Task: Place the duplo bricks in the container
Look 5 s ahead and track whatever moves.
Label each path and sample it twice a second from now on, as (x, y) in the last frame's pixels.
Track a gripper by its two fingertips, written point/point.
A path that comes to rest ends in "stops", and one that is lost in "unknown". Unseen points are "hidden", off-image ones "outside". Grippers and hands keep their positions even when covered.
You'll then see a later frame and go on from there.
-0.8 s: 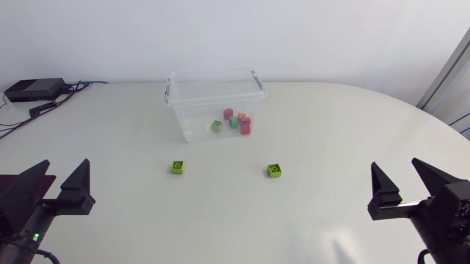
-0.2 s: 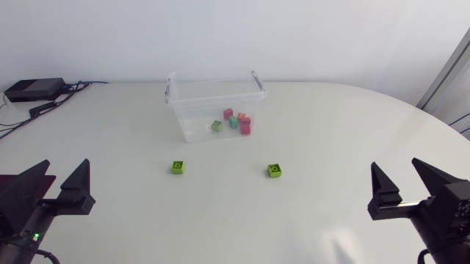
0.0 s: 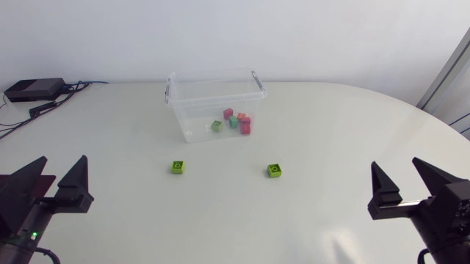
robot's left gripper: (50, 160)/(93, 160) outside/(13, 90) outside (46, 114)/(73, 109) (127, 169)/(152, 171) (144, 145)/(174, 148) (158, 159)/(184, 162) (165, 168)/(181, 170) (165, 166)/(181, 167) (166, 169)/(180, 171) (166, 172)/(179, 173)
robot's right gripper: (367, 166)/(409, 161) (426, 102)/outside (460, 126)/outside (395, 128)/(422, 125) (314, 185)/(332, 174) (286, 135)/(314, 132) (272, 168)/(297, 166) (267, 173)/(290, 171) (258, 167)/(285, 164) (266, 172)/(275, 170) (271, 165)/(280, 163)

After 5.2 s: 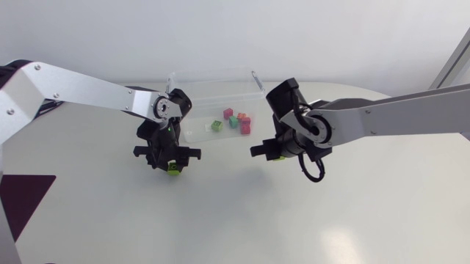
lime green duplo brick: (173, 169) (176, 118) (178, 67) hidden hidden hidden hidden (191, 127) (206, 125) stops
lime green duplo brick: (278, 155) hidden hidden hidden hidden hidden hidden (248, 93) (222, 129) stops
robot's left gripper: (168, 173)/(180, 174) (163, 135)/(175, 135) (174, 73)/(186, 72) (182, 74)/(193, 73) (182, 82)/(193, 81) (183, 76)/(193, 75) (181, 78)/(191, 77) (168, 80)/(193, 77) outside (16, 75)/(66, 71) (8, 131)/(60, 130)
robot's right gripper: (272, 156)/(282, 154) (276, 131)/(287, 129) (255, 60)/(266, 59) (239, 71)/(249, 70) (243, 78)/(252, 77) (244, 65)/(253, 65) (244, 66)/(253, 65) (237, 70)/(259, 67) outside (377, 70)/(427, 67) (399, 111)/(454, 108)

